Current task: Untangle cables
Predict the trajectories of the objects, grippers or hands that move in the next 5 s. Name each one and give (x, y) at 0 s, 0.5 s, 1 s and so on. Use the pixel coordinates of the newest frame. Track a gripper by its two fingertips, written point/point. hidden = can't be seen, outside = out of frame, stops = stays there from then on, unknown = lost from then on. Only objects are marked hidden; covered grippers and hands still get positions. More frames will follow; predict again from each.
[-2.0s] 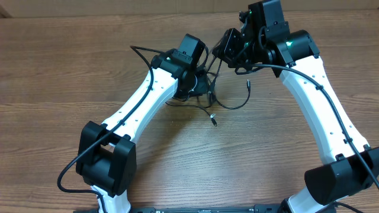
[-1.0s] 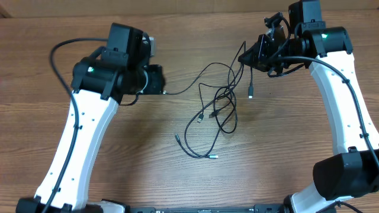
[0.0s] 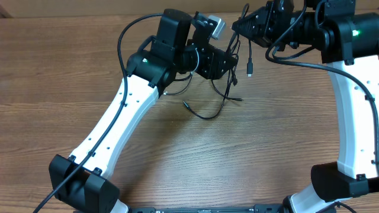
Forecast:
black cable with dark plugs: (208, 72) (198, 82) (172, 66) (166, 70) (165, 69) (164, 67) (163, 66) (173, 69) (187, 64) (184, 43) (69, 67)
long black cable with silver plugs: (222, 84) (212, 101) (176, 121) (179, 121) (197, 119) (214, 118) (231, 116) (232, 116) (230, 118) (226, 120) (220, 119)
thin black cable with white tag: (230, 74) (220, 82) (179, 88) (172, 96) (191, 95) (210, 94) (228, 93) (226, 78) (225, 82) (218, 86) (196, 96)
robot's left gripper: (222, 54)/(236, 61) (205, 64)/(205, 64) (170, 22)/(170, 22) outside (167, 3)/(167, 3) (125, 46)/(125, 46) (95, 83)/(95, 83) (118, 86)/(119, 86) (160, 87)/(161, 87) (149, 15)/(149, 15) (28, 43)/(28, 43)
robot's right gripper: (235, 29)/(235, 29) (246, 34)/(257, 40) (230, 52)/(250, 55) (173, 74)/(188, 68) (166, 92)/(168, 91) (240, 42)/(240, 42) (242, 48)/(242, 48) (248, 48)/(248, 48) (242, 55)/(243, 55) (243, 57)/(248, 58) (239, 52)/(248, 53)

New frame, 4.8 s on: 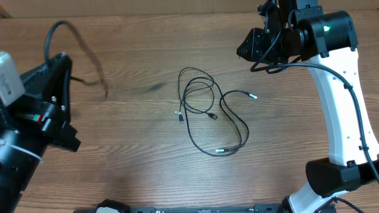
black cable with dark plugs: (86, 59) (43, 80) (18, 98) (20, 113) (23, 125) stops
long black cable with silver plugs: (220, 119) (220, 119) (220, 119) (220, 119) (220, 119) (220, 119) (220, 119) (220, 119) (212, 115) (175, 100) (138, 85)
thin black cable with white tag: (196, 96) (196, 96) (196, 96) (196, 96) (196, 96) (196, 96) (196, 96) (196, 97) (195, 100) (191, 101) (187, 102)
robot's left gripper: (72, 54)/(72, 54) outside outside outside/(3, 36) (148, 36)/(174, 35) (214, 51)/(230, 62) (216, 62)/(228, 75) (209, 73)/(216, 85) (203, 61)/(203, 61) outside (103, 3)/(104, 3)
robot's right gripper: (239, 53)/(248, 54) (240, 55)/(248, 57) (241, 60)/(249, 61) (240, 60)/(250, 62) (255, 52)/(271, 56) (262, 49)/(280, 55) (261, 51)/(281, 56) (261, 51)/(281, 56) (260, 51)/(280, 56) (257, 51)/(277, 56) (246, 56)/(265, 61)

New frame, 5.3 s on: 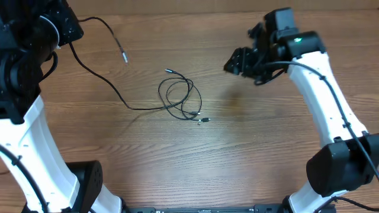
long black cable with silver plugs: (115, 76) (110, 72) (98, 64) (82, 81) (67, 97) (64, 102) (80, 106) (76, 126) (65, 128) (58, 125) (58, 125)
thin black cable with white tag: (185, 103) (185, 103) (181, 103) (182, 114) (183, 126) (183, 124) (189, 125) (191, 122) stops
robot's left gripper: (65, 13)/(65, 13) (55, 15)/(55, 15) outside outside outside outside outside outside (106, 35)/(137, 29) (135, 125)/(160, 125) (146, 143)/(158, 145)
robot's right gripper: (226, 69)/(242, 73) (189, 92)/(203, 93) (201, 102)/(201, 102) (239, 86)/(242, 87) (180, 128)/(190, 127) (164, 148)/(174, 145) (176, 119)/(185, 119) (202, 110)/(213, 110) (237, 80)/(249, 84) (243, 79)/(256, 83) (244, 79)/(257, 83)

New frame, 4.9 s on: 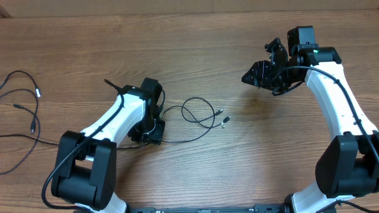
long black cable with silver plugs: (58, 125) (59, 125) (63, 110) (40, 95) (38, 94) stops
thin black cable with white tag: (191, 121) (191, 120) (197, 106) (194, 106) (194, 106) (194, 106) (194, 107) (137, 91) (42, 63) (31, 91) (43, 92)
robot's left gripper: (146, 143)/(158, 145) (152, 141)/(157, 142) (181, 99)/(181, 99) outside outside/(22, 52) (166, 93)/(188, 91) (176, 118)/(189, 115) (178, 118)/(178, 118) (15, 23)/(15, 23) outside (52, 63)/(86, 44)
robot's right gripper: (243, 79)/(256, 83) (244, 80)/(257, 83) (242, 79)/(254, 83) (239, 79)/(250, 83) (240, 81)/(253, 85) (242, 84)/(258, 90) (242, 85)/(259, 91) (242, 86)/(259, 92) (242, 87)/(259, 93) (242, 87)/(259, 93) (256, 75)/(284, 81)

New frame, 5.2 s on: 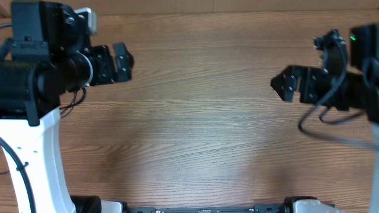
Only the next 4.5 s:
robot's left gripper: (97, 67)/(135, 61) (104, 71)/(142, 68) (103, 71)/(141, 68) (103, 71)/(141, 68) (103, 71)/(141, 68) (103, 61)/(141, 58) (86, 92)/(124, 93) (99, 118)/(132, 119) (106, 125)/(137, 126) (106, 125)/(137, 126)
robot's right gripper: (275, 85)/(309, 88) (300, 123)/(341, 119) (283, 92)/(319, 85) (267, 117)/(299, 107) (257, 124)/(284, 116) stops

